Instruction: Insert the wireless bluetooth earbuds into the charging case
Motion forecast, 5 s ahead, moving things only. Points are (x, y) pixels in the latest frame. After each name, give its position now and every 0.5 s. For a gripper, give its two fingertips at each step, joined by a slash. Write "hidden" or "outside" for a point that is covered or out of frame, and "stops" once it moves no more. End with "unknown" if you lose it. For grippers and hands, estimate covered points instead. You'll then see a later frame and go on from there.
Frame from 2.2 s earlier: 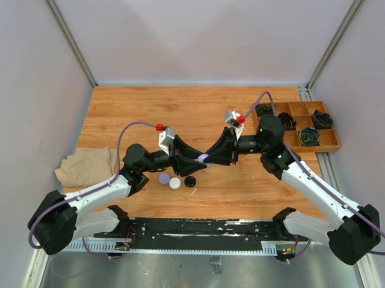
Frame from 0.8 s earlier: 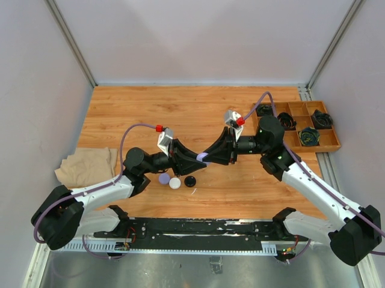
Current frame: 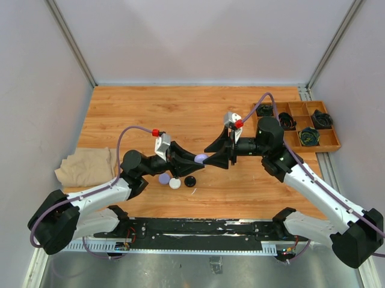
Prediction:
purple charging case: (201, 159) (201, 161) (201, 163) (198, 162) (191, 158) (189, 158) (189, 158) (189, 159) (189, 160) (187, 158) (186, 157)
purple earbud: hidden hidden hidden hidden hidden (244, 141) (244, 141) (247, 142) (246, 141) (242, 149) (237, 156)
robot's left gripper: (204, 160)/(204, 165) (203, 163)/(203, 168) (203, 166)/(203, 171) (201, 166)/(202, 171) (191, 160)/(193, 164) (189, 160)/(191, 164) (189, 161)/(191, 165) (189, 162)/(191, 166) (189, 162)/(191, 166) (189, 162)/(191, 166) (186, 159)/(188, 163)
robot's right gripper: (203, 161)/(204, 151) (204, 161)/(205, 150) (203, 156)/(205, 146) (207, 150)/(213, 139) (222, 147)/(232, 140) (235, 142)/(246, 137) (239, 140)/(244, 138) (244, 142)/(248, 141) (243, 141)/(246, 140) (242, 142)/(244, 142) (232, 147)/(235, 147)

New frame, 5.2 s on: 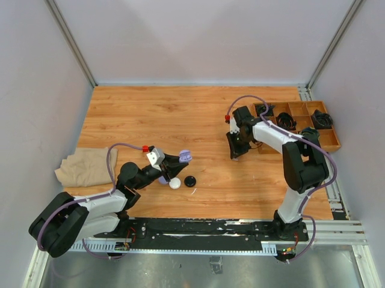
purple earbud: (236, 159) (233, 170) hidden (231, 169) (231, 169) (230, 170) (229, 170) (229, 170) hidden (191, 151) (187, 155)
robot's right gripper: (232, 157)/(234, 157) (230, 169)/(235, 167) (228, 174)/(234, 172) (226, 171)/(232, 168) (229, 170)/(234, 166) (228, 171)/(232, 168) (228, 171)/(231, 169) (222, 159)/(225, 157) (209, 148)/(211, 146) (191, 151)/(193, 148) (182, 158)/(184, 155)

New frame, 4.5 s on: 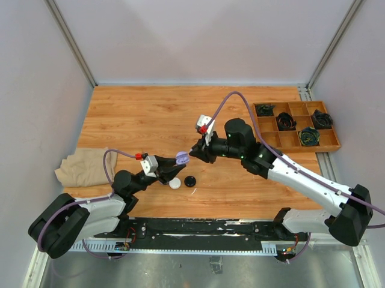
purple charging case: (182, 158) (182, 158) (181, 159) (181, 159) (181, 159) (181, 159) (182, 161) (184, 164) stops
purple earbud: (191, 151) (186, 155) (182, 158) (181, 160) (181, 160) (182, 160) (184, 162) (185, 165) (187, 166) (187, 166) hidden
robot's left gripper: (183, 160)/(186, 164) (184, 161)/(186, 165) (184, 161)/(186, 165) (184, 162)/(186, 166) (184, 162)/(186, 166) (183, 161)/(186, 166) (184, 163)/(186, 167) (186, 166)/(188, 171) (188, 167)/(189, 172) (188, 167)/(189, 171) (187, 163)/(189, 168)
robot's right gripper: (189, 153)/(191, 149) (182, 158)/(183, 154) (181, 160)/(182, 156) (179, 162)/(180, 158) (179, 163)/(180, 158) (181, 165)/(182, 157) (182, 168)/(184, 159) (181, 173)/(181, 163) (187, 174)/(187, 150) (187, 182)/(184, 159) (188, 180)/(185, 158)

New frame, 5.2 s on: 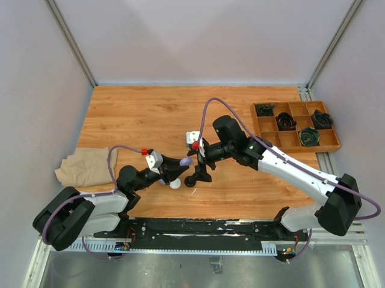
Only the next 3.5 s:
purple charging case: (186, 161) (188, 153) (187, 156) (186, 166) stops
robot's left gripper: (187, 162)/(189, 166) (188, 155)/(190, 158) (187, 161)/(190, 161) (184, 171)/(189, 170) (175, 166)/(189, 164) (144, 150)/(162, 146) (117, 157)/(134, 152) (118, 157)/(136, 153)
robot's right gripper: (189, 179)/(187, 156) (202, 168)/(212, 148) (212, 173)/(229, 159) (223, 166)/(242, 155) (234, 162)/(256, 155) (253, 159)/(278, 155) (267, 162)/(292, 161) (267, 162)/(292, 161)

